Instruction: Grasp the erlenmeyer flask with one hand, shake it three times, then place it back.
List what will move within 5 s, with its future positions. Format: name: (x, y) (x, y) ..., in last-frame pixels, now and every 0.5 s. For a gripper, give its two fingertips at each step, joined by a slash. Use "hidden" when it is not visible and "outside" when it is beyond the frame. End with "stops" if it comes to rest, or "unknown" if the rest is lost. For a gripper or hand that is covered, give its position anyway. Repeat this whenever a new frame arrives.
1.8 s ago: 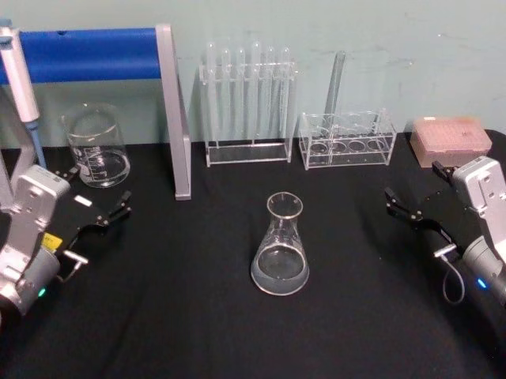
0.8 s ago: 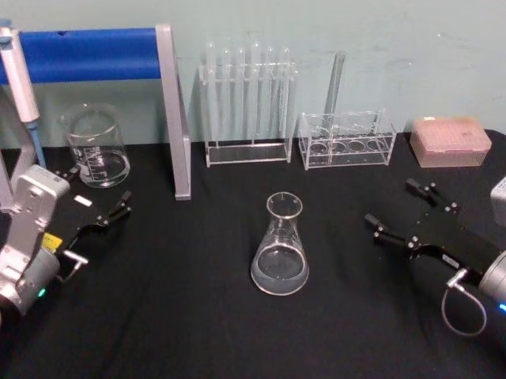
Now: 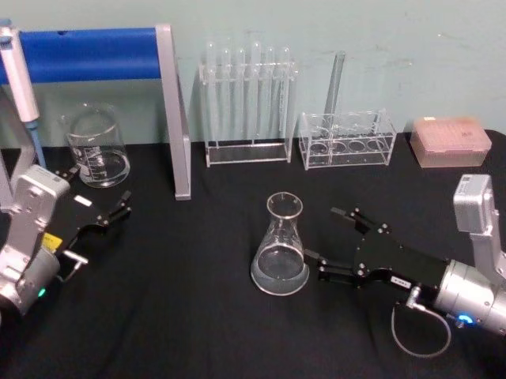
glass erlenmeyer flask: (281, 248) (281, 248) (281, 248) (281, 248) (281, 248) (281, 248) (281, 248) (281, 248) (300, 231) (333, 204) (351, 183)
robot's right gripper: (311, 254)/(337, 215) (290, 252)/(315, 215) (274, 245)/(297, 208) (269, 240)/(293, 203) (269, 240)/(293, 203) (269, 240)/(293, 203) (273, 232)/(289, 208) (276, 228)/(287, 212) (280, 222)/(292, 206) (310, 169)/(328, 158) (368, 155)/(391, 149)

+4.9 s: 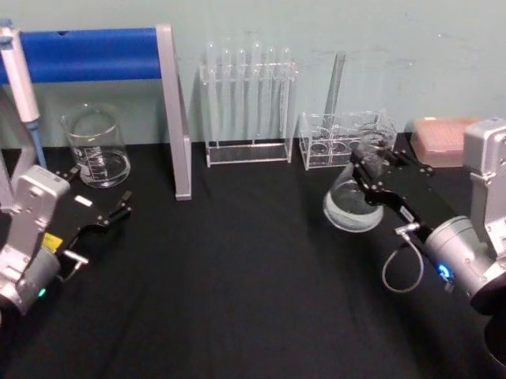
glass erlenmeyer flask: (359, 182) (321, 189) (283, 196) (266, 201) (333, 185) (416, 179) (389, 180) (379, 182) (370, 185) (391, 187) (396, 189)
robot's right gripper: (360, 155)/(382, 149) (368, 156)/(391, 149) (283, 169)/(304, 159) (236, 186)/(256, 172) (330, 156)/(352, 148) (430, 152)/(456, 148) (369, 156)/(393, 148) (272, 174)/(292, 162) (295, 169)/(316, 159) (401, 162)/(425, 156) (406, 161)/(430, 156)

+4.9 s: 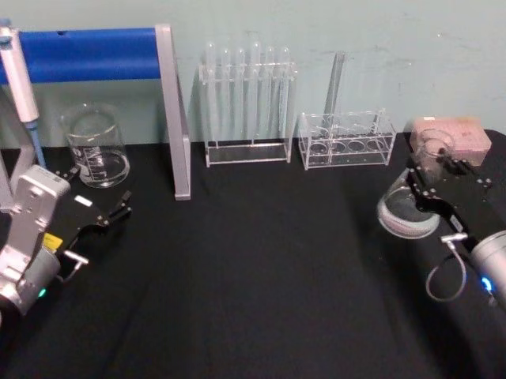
glass erlenmeyer flask: (416, 188) (316, 193) (288, 196) (353, 185) (392, 183) (340, 188) (311, 193) (297, 199) (282, 205) (279, 231) (277, 246)
robot's right gripper: (419, 162)/(444, 157) (317, 169)/(338, 159) (264, 177)/(284, 164) (352, 155)/(375, 148) (427, 156)/(452, 152) (358, 161)/(380, 153) (285, 169)/(305, 158) (282, 167)/(302, 156) (277, 182)/(295, 168) (272, 210)/(288, 194) (270, 225)/(285, 209)

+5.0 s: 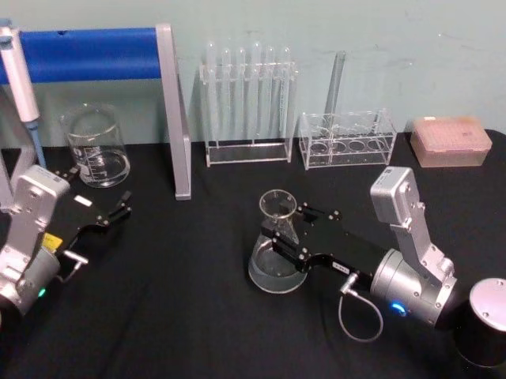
glass erlenmeyer flask: (277, 246) (279, 251) (281, 256) stops
robot's right gripper: (270, 225)/(285, 209) (271, 235)/(285, 218) (275, 237)/(289, 220) (273, 239)/(287, 222) (274, 239)/(288, 222) (267, 248)/(294, 215) (266, 251)/(297, 213) (266, 251)/(297, 213) (281, 259)/(312, 221) (326, 262)/(362, 227) (365, 219)/(408, 198)

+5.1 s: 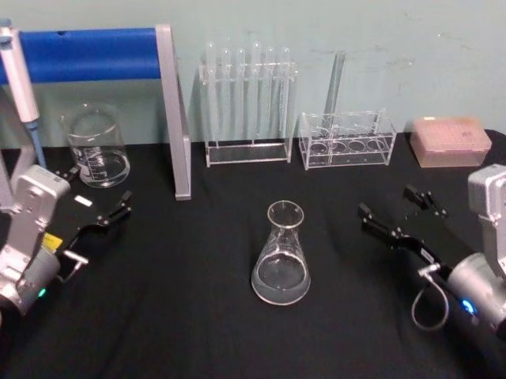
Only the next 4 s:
robot's right gripper: (366, 212)/(410, 193) (362, 190)/(405, 177) stops

